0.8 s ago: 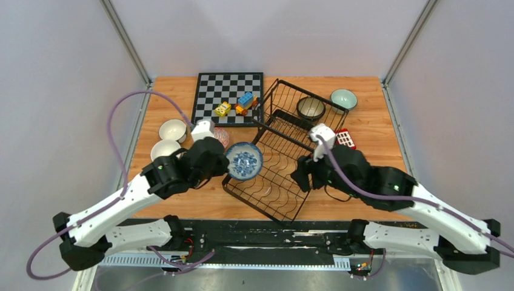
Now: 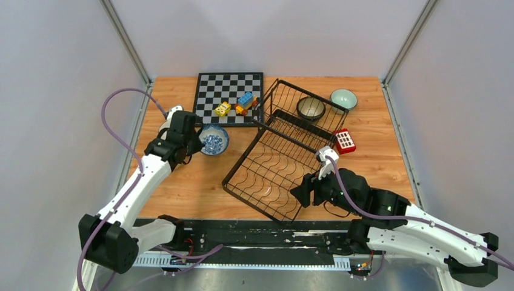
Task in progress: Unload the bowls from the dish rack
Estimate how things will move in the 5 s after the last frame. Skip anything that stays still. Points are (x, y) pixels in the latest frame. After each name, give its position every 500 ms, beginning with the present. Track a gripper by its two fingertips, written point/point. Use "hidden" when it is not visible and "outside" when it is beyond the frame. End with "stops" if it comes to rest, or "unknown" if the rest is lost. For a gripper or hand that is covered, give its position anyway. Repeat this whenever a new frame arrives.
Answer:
blue and white patterned bowl: (214, 140) (211, 132) (208, 128) (211, 135) (214, 136) stops
robot's left gripper: (198, 144)/(198, 144) (197, 135)/(197, 135) (195, 133)/(195, 133) (199, 139)/(199, 139) stops

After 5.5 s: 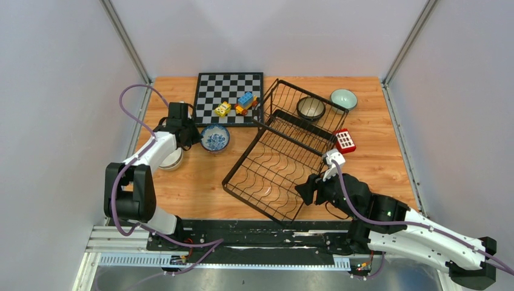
robot's left gripper: (200, 140)/(200, 140) (202, 140)/(202, 140) (202, 140)/(202, 140) (202, 141)/(205, 139) (202, 140)/(205, 139) (201, 138)/(205, 136) (200, 130)/(204, 128) (202, 132)/(206, 131) (203, 131)/(206, 130) (201, 113)/(214, 112) (186, 132)/(213, 131)
robot's right gripper: (296, 186)/(308, 180) (296, 186)/(308, 180) (296, 186)/(308, 180) (296, 186)/(309, 179) (296, 185)/(309, 179) (298, 186)/(311, 179) (299, 184)/(313, 177) (299, 184)/(312, 177) (299, 184)/(313, 177) (301, 173)/(321, 164) (319, 154)/(346, 148)

